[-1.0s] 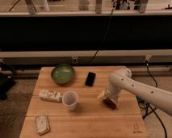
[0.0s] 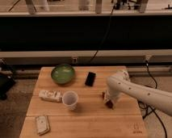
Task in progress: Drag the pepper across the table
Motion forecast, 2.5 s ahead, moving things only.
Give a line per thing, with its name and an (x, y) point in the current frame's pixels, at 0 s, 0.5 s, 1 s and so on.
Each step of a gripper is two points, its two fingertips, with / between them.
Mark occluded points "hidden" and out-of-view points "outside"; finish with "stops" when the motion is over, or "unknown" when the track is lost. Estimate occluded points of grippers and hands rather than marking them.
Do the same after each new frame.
dark red pepper: (108, 101) (109, 98) (109, 96) (108, 94) (106, 90) (105, 87)
robot's right gripper: (114, 105)/(104, 104) (110, 104)/(109, 104) (109, 102)/(108, 102) (107, 99)/(106, 98) (106, 96)/(105, 96) (105, 92)/(104, 92)

